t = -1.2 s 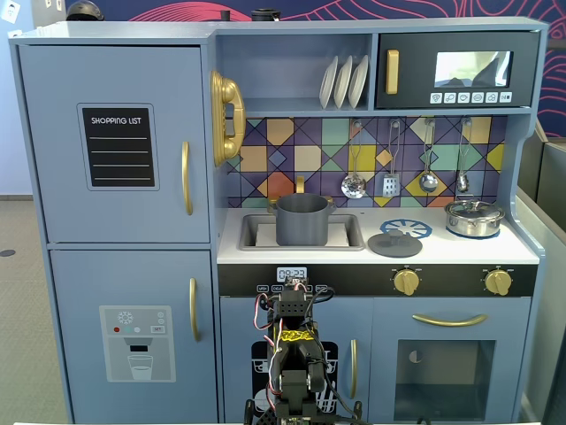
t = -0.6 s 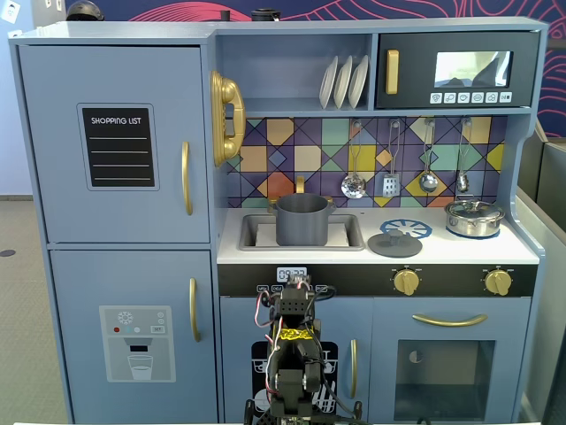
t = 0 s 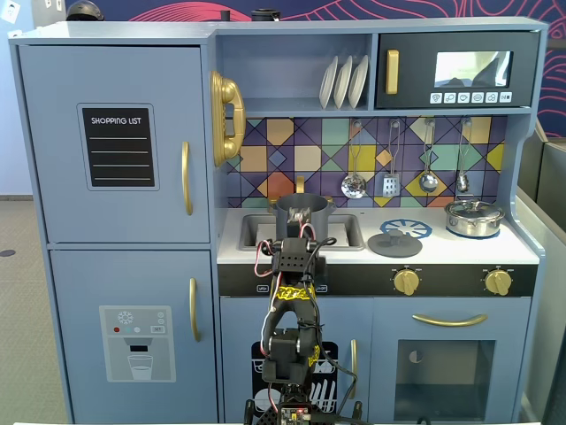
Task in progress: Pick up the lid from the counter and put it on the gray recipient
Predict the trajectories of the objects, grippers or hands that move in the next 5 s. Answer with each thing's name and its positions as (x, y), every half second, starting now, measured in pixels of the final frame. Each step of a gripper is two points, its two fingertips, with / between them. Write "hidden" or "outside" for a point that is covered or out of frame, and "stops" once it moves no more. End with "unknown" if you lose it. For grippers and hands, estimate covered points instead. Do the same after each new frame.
gray pot lid: (395, 243) (395, 243) (395, 243) (395, 243) (395, 243) (395, 243) (394, 241) (391, 235) (382, 225) (348, 201) (319, 189)
black robot gripper: (300, 208)/(300, 218) (327, 218)/(332, 225) (354, 227)/(364, 232) (376, 235)/(390, 237) (381, 235)/(395, 237) (386, 235)/(400, 236) (390, 233)/(399, 234) (387, 227)/(397, 228) (378, 217)/(388, 218) (343, 193)/(353, 194) (314, 181)/(324, 182)

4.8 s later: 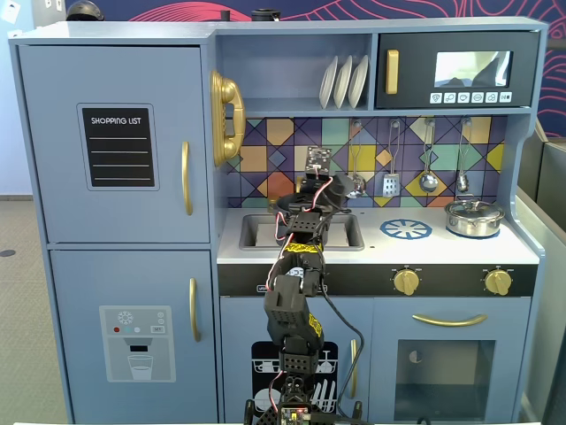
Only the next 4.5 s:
gray pot lid: (328, 187) (306, 192) (306, 200) stops
black robot gripper: (323, 179)/(333, 180) (301, 184)/(310, 185) (301, 192)/(310, 193) (298, 193)/(309, 194) (294, 193)/(309, 194) (279, 192)/(308, 193) (287, 192)/(303, 202) (297, 202)/(298, 220) (295, 253)/(296, 264) (294, 283)/(294, 291)

